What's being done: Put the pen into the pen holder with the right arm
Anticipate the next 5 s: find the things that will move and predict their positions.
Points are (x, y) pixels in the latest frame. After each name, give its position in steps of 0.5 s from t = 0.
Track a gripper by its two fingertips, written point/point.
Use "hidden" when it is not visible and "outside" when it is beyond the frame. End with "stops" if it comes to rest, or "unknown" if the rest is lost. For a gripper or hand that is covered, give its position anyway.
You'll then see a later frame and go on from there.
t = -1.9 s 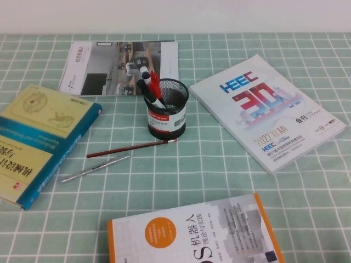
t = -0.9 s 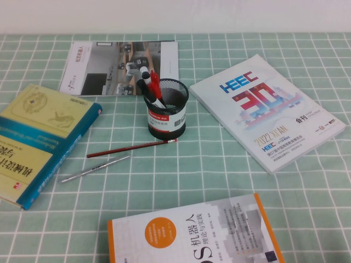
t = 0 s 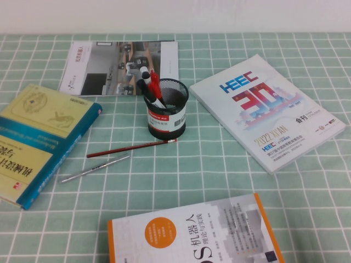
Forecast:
robot's right gripper: outside outside outside (259, 133)/(259, 133) (129, 144)/(129, 144) (101, 136)/(101, 136) (91, 144)/(91, 144) (79, 163)/(77, 150) (89, 175)/(86, 158) (94, 183)/(91, 166) (97, 172)/(95, 157)

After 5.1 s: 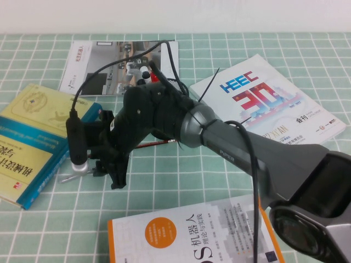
silver pen: (95, 169) (95, 169) (98, 181) (99, 183) (100, 185) (102, 188) (105, 190) (118, 169) (143, 113) (169, 57) (177, 39)
robot's right gripper: (97, 173)/(95, 158) (98, 175)/(97, 161) (91, 156)/(91, 146) (103, 180)/(100, 166) (106, 186)/(103, 172) (110, 186)/(108, 176) (122, 192)/(121, 185) (128, 185)/(128, 182) (116, 137)/(117, 134) (146, 56)/(149, 54) (180, 42)/(183, 41)

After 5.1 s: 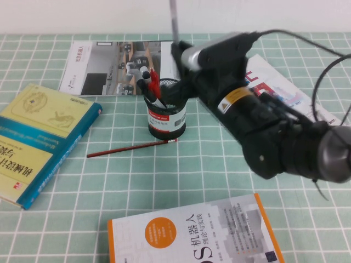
silver pen: (177, 40) (169, 64) (166, 66) (159, 96) stops
robot's right gripper: (175, 50)/(178, 48) (170, 75)/(172, 74) (167, 76)/(169, 75) (162, 81)/(175, 76) (163, 69)/(172, 65) (230, 73)/(231, 73) (335, 172)/(335, 172) outside outside outside outside

